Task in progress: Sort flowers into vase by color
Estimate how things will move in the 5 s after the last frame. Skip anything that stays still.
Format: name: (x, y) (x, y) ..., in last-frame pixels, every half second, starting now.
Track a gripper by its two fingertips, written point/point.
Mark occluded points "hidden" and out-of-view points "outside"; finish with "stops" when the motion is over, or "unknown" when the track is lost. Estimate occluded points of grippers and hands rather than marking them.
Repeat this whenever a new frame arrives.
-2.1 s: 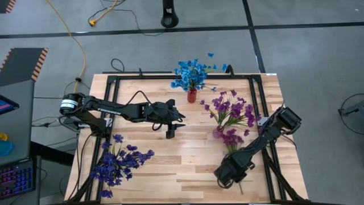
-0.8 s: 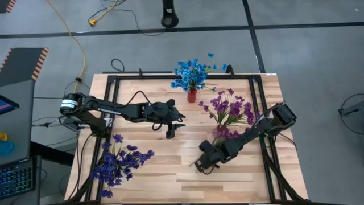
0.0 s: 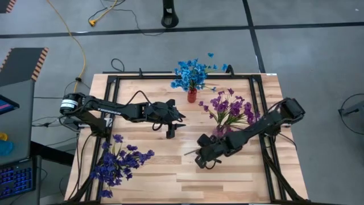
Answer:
magenta flower bunch: (224, 141) (224, 141) (224, 141) (224, 141) (224, 141) (224, 141) (224, 141) (224, 141) (227, 144) (232, 147) (238, 150)
robot's left gripper: (185, 118)/(185, 125) (187, 119)/(187, 126) (190, 123)/(190, 130) (200, 132)/(200, 140) (214, 142)/(214, 149) (211, 140)/(212, 147) (209, 142)/(211, 148) (209, 143)/(209, 146) (212, 146)/(212, 146) (215, 153)/(215, 153) (219, 149)/(219, 149)
robot's right gripper: (196, 154)/(196, 153) (208, 144)/(208, 144) (234, 140)/(234, 139) (240, 148)/(240, 148) (241, 148)/(240, 148) (241, 148)/(240, 147) (241, 148)/(240, 147) (240, 148)/(240, 148) (240, 149)/(240, 148) (242, 149)/(242, 148) (252, 139)/(252, 138)

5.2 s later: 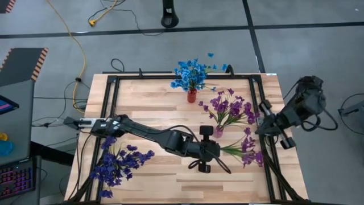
magenta flower bunch: (241, 151) (234, 136) (224, 118) (205, 108) (188, 104) (192, 106) (202, 109) (211, 112) (221, 115) (221, 118) (221, 121)
wide magenta flower bouquet: (230, 110) (229, 110) (228, 111) (222, 114) (214, 119) (216, 117) (217, 117) (219, 117) stops
robot's left gripper: (218, 147)/(218, 147) (211, 138)/(211, 138) (198, 121)/(198, 121) (185, 115)/(185, 115) (181, 117)/(181, 117) (182, 117)/(182, 117) (195, 121)/(195, 121) (208, 124)/(208, 124) stops
robot's right gripper: (256, 134)/(256, 133) (258, 132)/(257, 131) (256, 134)/(255, 133) (245, 140)/(245, 139) (226, 134)/(226, 133) (224, 134)/(224, 133) (224, 136)/(223, 131) (224, 139)/(222, 129) (223, 138)/(222, 129) (212, 132)/(212, 122) (210, 127)/(210, 117)

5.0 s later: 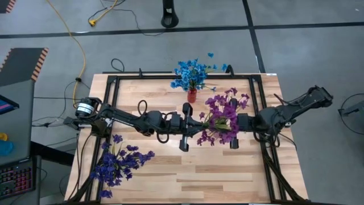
magenta flower bunch: (221, 121) (222, 121) (223, 120) (249, 120) (265, 116) (274, 114) (269, 118) (265, 117) (257, 120) (250, 119) (243, 118)
robot's left gripper: (208, 126)/(208, 127) (209, 127)/(209, 127) (209, 127)/(209, 127) (206, 120)/(206, 127) (196, 117)/(196, 123) (184, 114)/(184, 115) (172, 117)/(172, 117) (171, 121)/(171, 121) stops
robot's right gripper: (210, 127)/(210, 117) (204, 131)/(204, 121) (203, 126)/(203, 123) (222, 125)/(222, 124) (249, 119)/(249, 119) (252, 125)/(252, 124) (252, 124)/(251, 123) (247, 123)/(247, 122) (238, 124)/(238, 123) (232, 119)/(232, 119) (228, 119)/(228, 118)

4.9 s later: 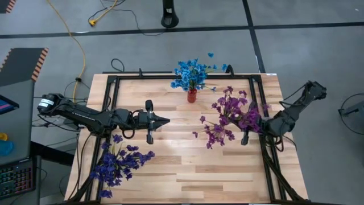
magenta flower bunch: (244, 118) (241, 119) (239, 119) (240, 117) (239, 114) (234, 117) (233, 119) (234, 120) (235, 124) (234, 128) (236, 129)
robot's right gripper: (228, 119)/(228, 118) (226, 121)/(226, 120) (224, 122)/(224, 121) (227, 118)/(227, 118) (227, 118)/(227, 117) (224, 121)/(224, 120) (224, 122)/(224, 120) (223, 125)/(224, 123) (223, 130)/(225, 122) (226, 133)/(227, 125) (231, 134)/(231, 126)

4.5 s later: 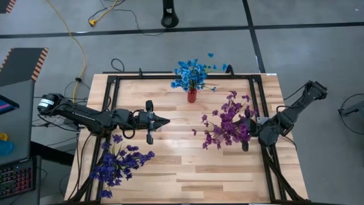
robot's left gripper: (170, 121)/(170, 121) (170, 121)/(170, 121) (169, 120)/(169, 120) (164, 107)/(164, 107) (163, 103)/(163, 103) (153, 101)/(153, 101) (146, 103)/(146, 103) stops
robot's right gripper: (226, 133)/(227, 125) (231, 134)/(231, 126) (235, 132)/(235, 124) (240, 128)/(239, 123) (234, 134)/(234, 133) (232, 132)/(232, 132) (232, 127)/(232, 127) (239, 123)/(239, 123) (233, 128)/(233, 127) (230, 130)/(230, 129) (228, 120)/(228, 119)

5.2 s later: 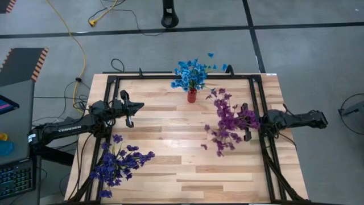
robot's left gripper: (145, 104)/(145, 104) (145, 105)/(145, 105) (145, 107)/(145, 107) (141, 110)/(141, 110) (141, 110)/(141, 110) (142, 117)/(142, 117) stops

